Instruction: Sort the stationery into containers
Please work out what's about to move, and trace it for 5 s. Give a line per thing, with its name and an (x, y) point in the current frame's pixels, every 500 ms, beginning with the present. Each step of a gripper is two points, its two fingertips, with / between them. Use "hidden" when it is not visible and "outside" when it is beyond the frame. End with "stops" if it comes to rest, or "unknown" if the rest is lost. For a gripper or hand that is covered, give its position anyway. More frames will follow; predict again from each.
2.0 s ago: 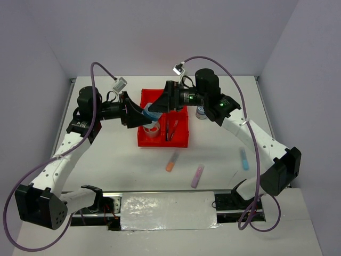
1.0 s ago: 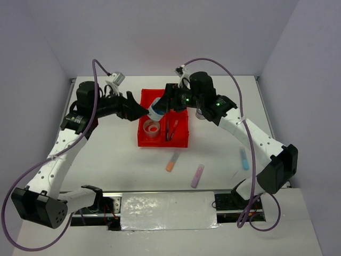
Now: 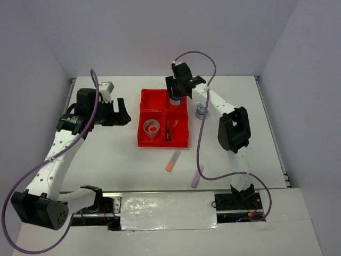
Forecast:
blue-lidded round jar: (176, 98) (177, 104) stops
blue-lidded round jar: (202, 110) (202, 110) (202, 110) (202, 110) (202, 110) (201, 110) (195, 95) (181, 90) (177, 95) stops
robot's left gripper: (113, 118)/(130, 118) (116, 119)/(133, 119) (117, 122)/(134, 121) (114, 125)/(131, 124) (114, 128)/(131, 127) (116, 130)/(133, 129) (117, 130)/(133, 129) (118, 129)/(135, 128) (119, 131)/(135, 130) (120, 132)/(136, 131) (156, 150)/(172, 157)
robot's right gripper: (171, 95)/(183, 93) (172, 105)/(184, 103) (170, 94)/(187, 92) (195, 93)/(212, 94) (194, 107)/(210, 108) (197, 109)/(209, 110) (195, 98)/(207, 99) (173, 85)/(185, 84) (173, 95)/(184, 94) (170, 86)/(186, 84) (200, 91)/(220, 93)

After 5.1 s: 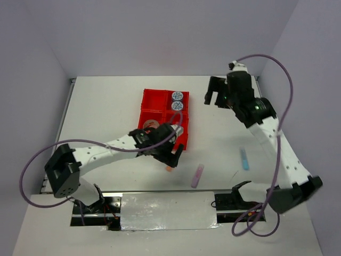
orange highlighter: (173, 161) (173, 161) (176, 163) (166, 108) (149, 96) hidden (157, 102) (157, 102) (157, 102) hidden (157, 102)
pink highlighter: (198, 176) (198, 176) (198, 176) (198, 176) (198, 176) (198, 176) (198, 176) (197, 176) (195, 175) (172, 121) (156, 99)
robot's left gripper: (160, 156)/(176, 164) (167, 164)/(181, 171) (174, 168)/(177, 169) (155, 104)/(160, 105) (148, 99)/(152, 99) (144, 98)/(161, 98) (175, 162)/(190, 172) (185, 171)/(199, 181) (196, 175)/(198, 176) (174, 123)/(178, 124) (150, 89)/(154, 89)
robot's right gripper: (206, 95)/(226, 99) (218, 130)/(237, 137) (226, 129)/(245, 138) (222, 134)/(239, 143) (225, 135)/(243, 143) (223, 136)/(241, 144) (233, 129)/(250, 140) (230, 129)/(247, 139) (230, 126)/(247, 137) (231, 121)/(248, 131) (228, 118)/(244, 128)

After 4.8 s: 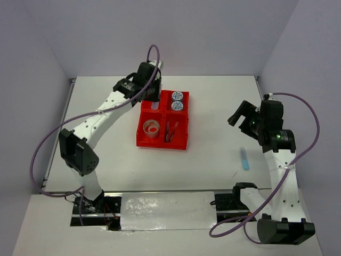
blue highlighter: (244, 158) (244, 158) (244, 158) (244, 158) (244, 158) (238, 156) (224, 123) (174, 93) (155, 91) (158, 99) (161, 103)
robot's left gripper: (154, 96)/(158, 97) (151, 88)/(155, 88) (147, 97)/(160, 98) (131, 96)/(149, 96) (138, 116)/(154, 117) (143, 114)/(159, 115) (139, 113)/(155, 113) (118, 111)/(136, 106) (117, 111)/(136, 108) (111, 111)/(131, 109) (93, 94)/(115, 89)
robot's right gripper: (229, 119)/(246, 129) (227, 119)/(243, 128) (228, 121)/(245, 131) (236, 145)/(253, 156) (239, 148)/(256, 158) (236, 152)/(242, 154) (230, 131)/(234, 133) (173, 86)/(177, 88) (152, 84)/(156, 85) (147, 80)/(163, 82) (220, 62)/(245, 65)

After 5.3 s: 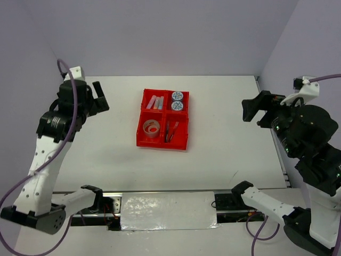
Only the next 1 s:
robot's left gripper: (82, 107)/(104, 100) (79, 114)/(101, 106) (79, 116)/(100, 108)
robot's right gripper: (242, 98)/(267, 101) (247, 117)/(271, 119) (244, 117)/(268, 120)

